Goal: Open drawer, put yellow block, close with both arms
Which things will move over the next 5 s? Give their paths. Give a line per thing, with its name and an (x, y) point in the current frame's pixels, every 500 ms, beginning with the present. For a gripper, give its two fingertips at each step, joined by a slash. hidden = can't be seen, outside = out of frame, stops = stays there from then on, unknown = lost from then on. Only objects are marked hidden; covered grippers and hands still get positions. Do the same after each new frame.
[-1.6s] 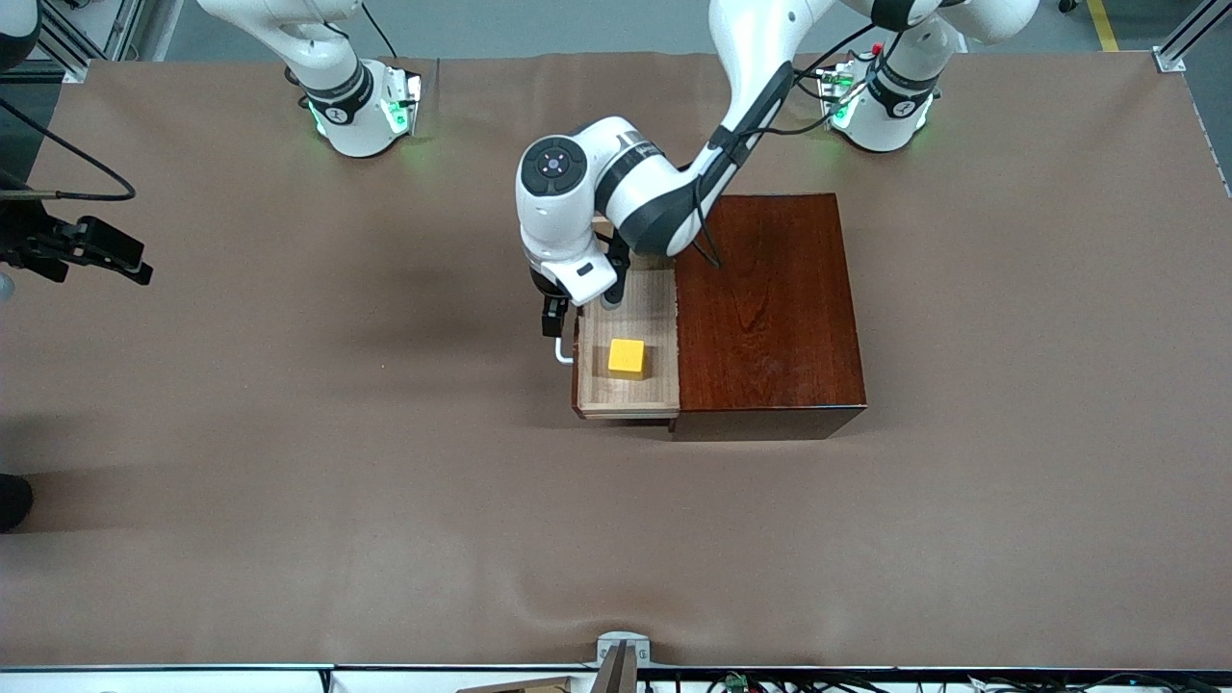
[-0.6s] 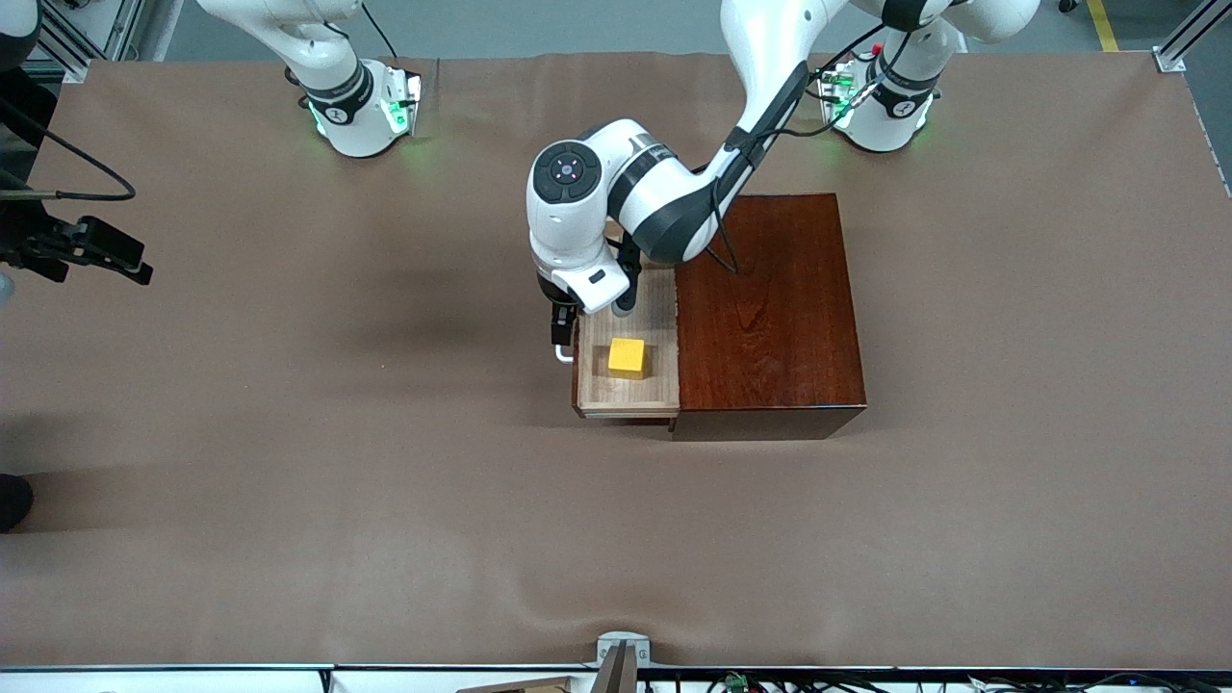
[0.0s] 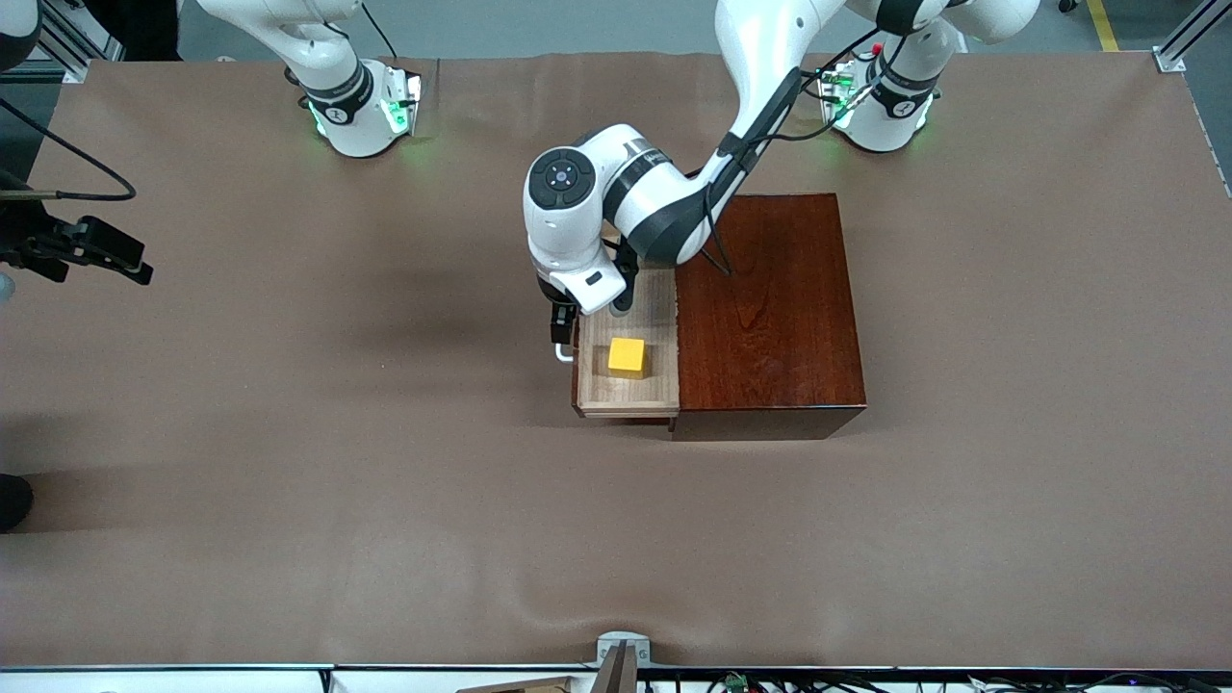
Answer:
wooden drawer with white handle: (633, 335) (641, 335) (650, 335) (673, 335) (699, 335) (720, 335) stops
yellow block: (626, 358) (633, 357) (642, 356) (665, 356) hidden hidden hidden hidden hidden hidden hidden
robot's left gripper: (563, 334)/(570, 283) (566, 329)/(573, 279) (587, 332)/(593, 280) (606, 333)/(610, 280) (626, 333)/(627, 280) (663, 333)/(662, 278) (670, 332)/(668, 278) (653, 333)/(652, 280) (658, 338)/(655, 279) (751, 391)/(752, 325) (835, 432)/(855, 368)

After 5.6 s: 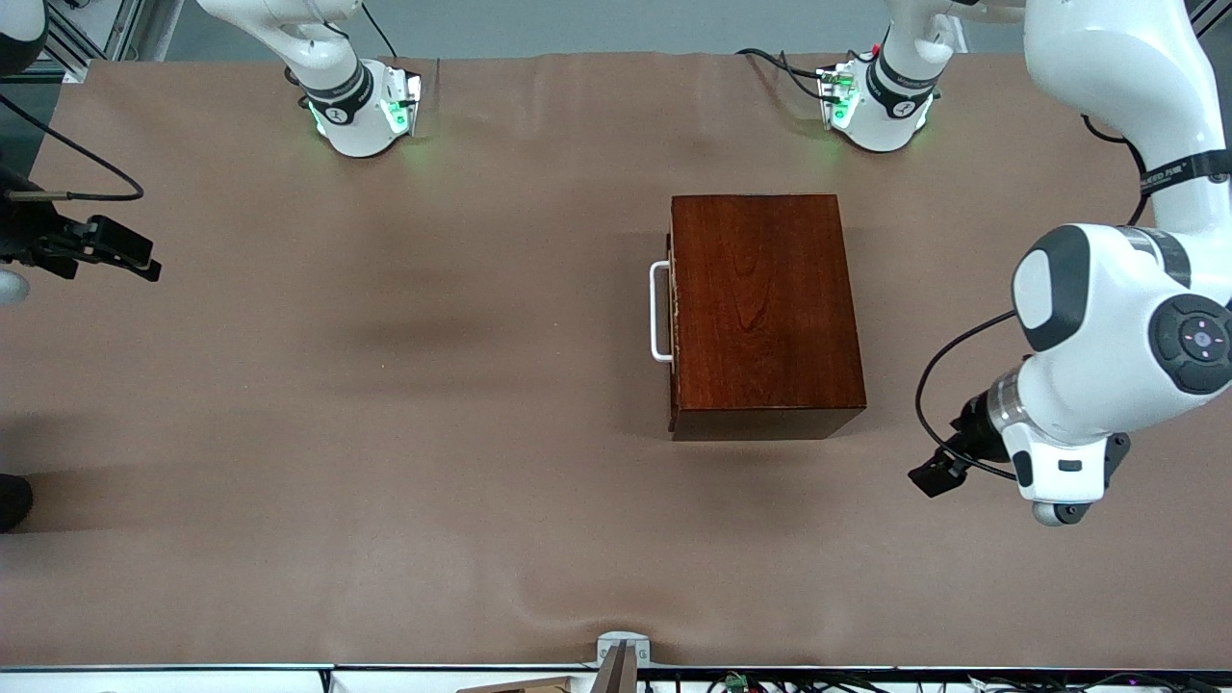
robot's left gripper: (919, 479)/(957, 431) (972, 453)/(1025, 421) (998, 387)/(1059, 369) (1028, 304)/(1089, 291) (1078, 290)/(1146, 277) (1074, 312)/(1146, 300) (1081, 289)/(1156, 284) (1045, 253)/(1123, 254) (1012, 243)/(1090, 251) (1045, 213)/(1127, 219) (1073, 215)/(1155, 223)

